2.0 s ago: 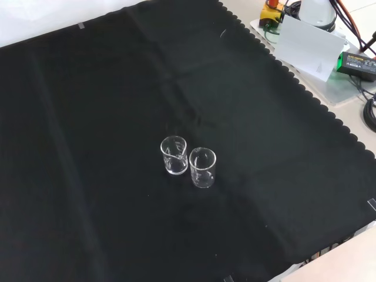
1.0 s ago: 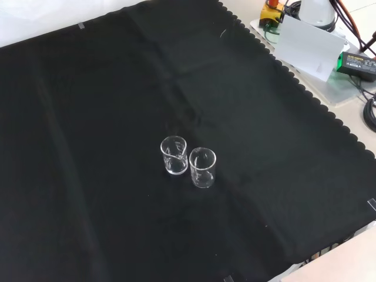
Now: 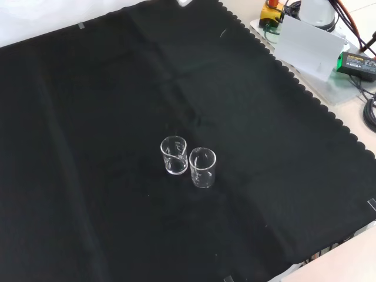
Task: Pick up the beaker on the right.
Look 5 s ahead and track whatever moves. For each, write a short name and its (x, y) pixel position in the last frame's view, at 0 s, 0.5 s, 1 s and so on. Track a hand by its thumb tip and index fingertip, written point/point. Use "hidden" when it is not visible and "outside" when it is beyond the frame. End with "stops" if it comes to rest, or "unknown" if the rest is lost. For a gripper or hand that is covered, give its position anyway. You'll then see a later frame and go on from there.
white and black robot hand: outside outside (164, 58)/(128, 57) (159, 86)/(125, 89) (161, 105)/(124, 110) (169, 115)/(129, 123) (177, 120)/(136, 131) (181, 124)/(138, 137) (182, 128)/(139, 141) (184, 133)/(142, 147) (186, 136)/(145, 152)

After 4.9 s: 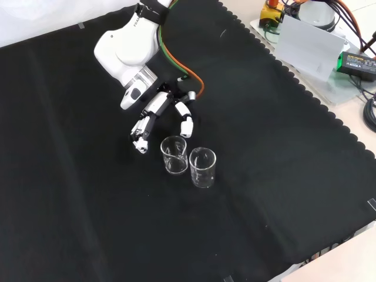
white and black robot hand: (186, 136)/(144, 151) (189, 139)/(148, 156) (191, 141)/(152, 160) (192, 142)/(154, 162) (193, 145)/(155, 163) (192, 143)/(154, 161) (192, 145)/(154, 163) (194, 150)/(156, 168) (194, 153)/(160, 170) (199, 153)/(170, 167) (198, 148)/(170, 159)

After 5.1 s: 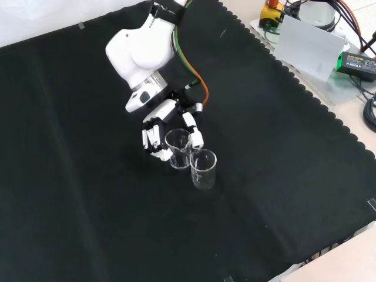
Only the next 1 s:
clear glass beaker: (179, 149) (174, 139) (172, 131)
white and black robot hand: (198, 146)/(170, 157) (193, 138)/(164, 148) (191, 130)/(162, 140)

